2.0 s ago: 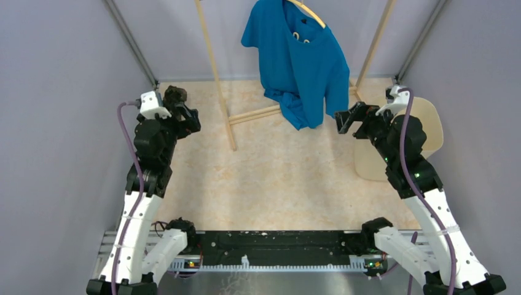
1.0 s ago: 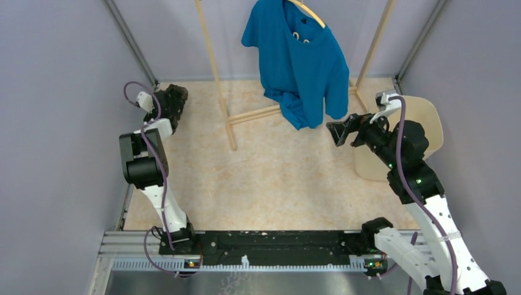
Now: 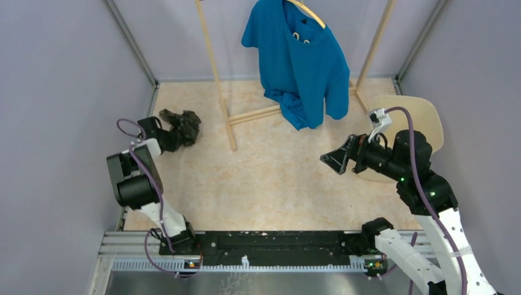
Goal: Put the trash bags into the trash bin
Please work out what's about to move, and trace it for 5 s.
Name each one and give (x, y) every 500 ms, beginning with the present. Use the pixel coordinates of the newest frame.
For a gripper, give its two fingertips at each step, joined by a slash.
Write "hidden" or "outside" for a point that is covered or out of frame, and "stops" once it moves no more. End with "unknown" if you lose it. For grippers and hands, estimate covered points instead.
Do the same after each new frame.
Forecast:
dark translucent trash bag: (183, 127) (213, 150) (242, 170) (263, 179) (275, 170) (285, 163) (287, 170) (270, 182) (266, 183) (267, 181) (269, 155)
robot's left gripper: (183, 139)/(183, 138) (227, 171)/(229, 169) (244, 184)/(246, 183) (245, 186)/(249, 184) (244, 176)/(247, 175) (241, 161)/(245, 161) (235, 159)/(247, 160) (220, 170)/(237, 166) (230, 178)/(246, 173) (246, 174)/(248, 174) (233, 143)/(233, 143)
robot's right gripper: (320, 155)/(338, 150) (297, 173)/(310, 165) (267, 188)/(284, 180) (274, 191)/(284, 188) (300, 189)/(300, 189) (316, 161)/(316, 161) (293, 162)/(294, 162) (244, 194)/(256, 183) (272, 184)/(290, 174) (288, 179)/(295, 177) (310, 156)/(310, 156)

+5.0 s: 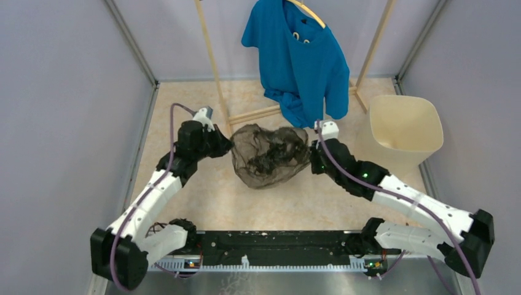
dark translucent trash bag: (269, 155) (269, 175) (274, 116) (269, 142) (264, 122) (262, 144) (268, 130) (262, 157) (230, 108) (245, 128) (248, 136)
robot's left gripper: (233, 143)/(233, 143) (227, 172)/(227, 172) (217, 98)/(217, 98) (225, 168)/(225, 168) (196, 113)/(196, 113) (220, 156)/(220, 156) (192, 117)/(192, 117) (208, 142)/(208, 142) (193, 132)/(193, 132) (181, 116)/(181, 116) (197, 132)/(197, 132)
robot's right gripper: (310, 157)/(310, 157) (314, 173)/(314, 173) (322, 105)/(322, 105) (312, 172)/(312, 172) (336, 108)/(336, 108) (307, 166)/(307, 166) (334, 116)/(334, 116) (302, 158)/(302, 158) (296, 147)/(296, 147) (307, 129)/(307, 129) (305, 152)/(305, 152)

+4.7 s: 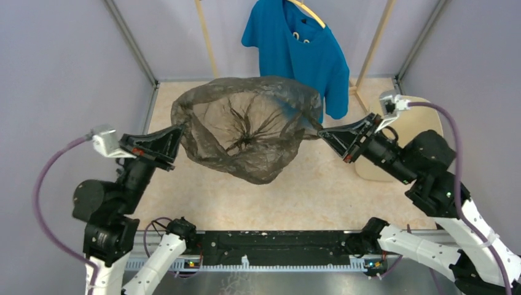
dark translucent trash bag: (247, 126) (249, 145) (251, 164) (247, 167) (242, 168) (238, 169) (237, 168) (224, 167) (196, 166) (158, 160) (150, 160)
cream plastic trash bin: (398, 137) (398, 137) (398, 137) (398, 137) (398, 137) (393, 138) (365, 144) (342, 148) (325, 148) stops
robot's left gripper: (184, 121)/(184, 121) (187, 122)/(187, 122) (197, 133)/(197, 133) (197, 131)/(197, 131) (194, 136)/(194, 136) (190, 141)/(190, 141) (193, 139)/(193, 139) (186, 133)/(186, 133) (167, 125)/(167, 125) (140, 98)/(140, 98) (142, 90)/(142, 90)
robot's right gripper: (316, 131)/(316, 131) (312, 139)/(312, 139) (314, 147)/(314, 147) (326, 128)/(348, 123) (363, 120)/(392, 122) (358, 130)/(370, 130) (351, 139)/(351, 139) (311, 158)/(311, 158) (295, 161)/(303, 156) (262, 156)/(276, 137) (212, 207)/(220, 183)

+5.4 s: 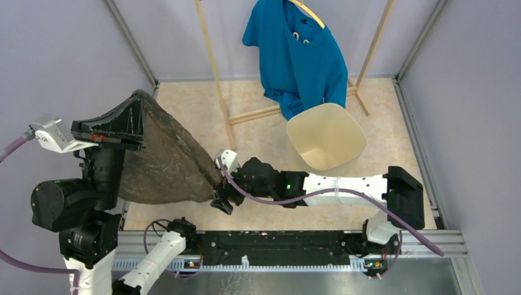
dark translucent trash bag: (159, 156) (229, 148) (296, 141) (328, 130) (334, 116) (317, 115) (315, 116) (315, 119) (307, 126) (276, 141) (267, 143)
cream plastic trash bin: (325, 148) (325, 148) (325, 148) (325, 148) (325, 148) (325, 148) (325, 148) (325, 148) (325, 148) (298, 161) (284, 161)
robot's left gripper: (141, 91)/(141, 91) (163, 96)/(163, 96) (243, 70)/(243, 70) (295, 61)/(295, 61) (298, 54)/(298, 54) (271, 71)/(271, 71) (275, 74)/(275, 74) (288, 92)/(288, 92) (278, 114)/(278, 114) (245, 119)/(245, 119) (229, 127)/(229, 127)
robot's right gripper: (211, 203)/(221, 185) (246, 162)/(246, 162) (320, 133)/(320, 133) (367, 110)/(367, 110) (354, 106)/(354, 106) (307, 120)/(307, 120) (327, 112)/(327, 112) (315, 136)/(315, 136) (301, 156)/(301, 156) (269, 175)/(269, 175) (267, 167)/(267, 167)

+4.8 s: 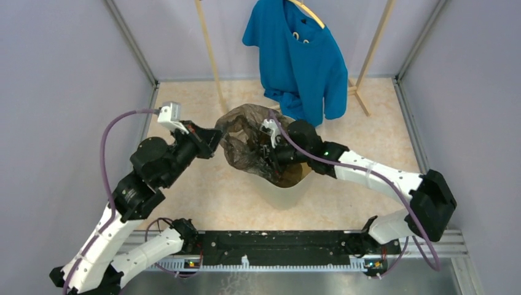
dark translucent trash bag: (260, 143) (280, 145) (285, 147) (285, 151) (286, 152) (286, 152) (267, 152) stops
cream plastic trash bin: (285, 161) (283, 161) (286, 164) (291, 169) (291, 169) (292, 169) (272, 167) stops
robot's left gripper: (226, 128)/(226, 128) (268, 133)/(268, 133) (285, 154)/(285, 154) (272, 149)/(272, 149) (254, 144)/(254, 144) (245, 146)/(245, 146) (235, 149)/(235, 149) (235, 152)/(235, 152) (252, 148)/(252, 148) (274, 145)/(274, 145) (261, 137)/(274, 148)
robot's right gripper: (256, 172)/(256, 172) (299, 164)/(299, 164) (291, 157)/(291, 157) (298, 162)/(298, 162) (306, 159)/(317, 153) (322, 169)/(342, 160) (300, 166)/(311, 163) (293, 150)/(315, 143) (289, 162)/(305, 149) (262, 168)/(278, 155) (275, 157)/(275, 157)

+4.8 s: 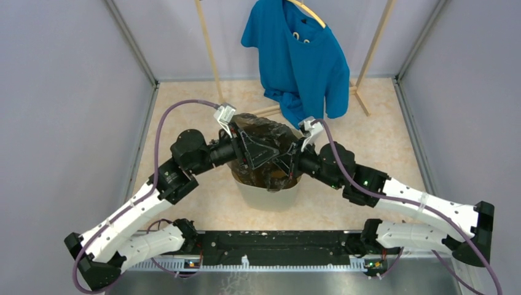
dark translucent trash bag: (265, 152) (267, 152) (268, 154) (269, 158) (269, 159) (269, 159) (270, 158) stops
robot's left gripper: (270, 143)/(279, 150) (212, 116)/(238, 119) (257, 131)/(262, 132) (273, 157)/(274, 157) (254, 139)/(275, 145) (258, 138)/(275, 146) (261, 146)/(262, 146) (247, 149)/(247, 149) (232, 154)/(232, 154) (224, 171)/(226, 172) (206, 168)/(225, 168)
robot's right gripper: (273, 158)/(273, 158) (282, 158)/(282, 158) (281, 161)/(281, 161) (275, 159)/(275, 159) (277, 161)/(277, 161) (272, 160)/(272, 160) (272, 166)/(282, 159) (279, 156)/(291, 153) (282, 162)/(283, 162) (297, 176)/(297, 176) (294, 182)/(295, 181)

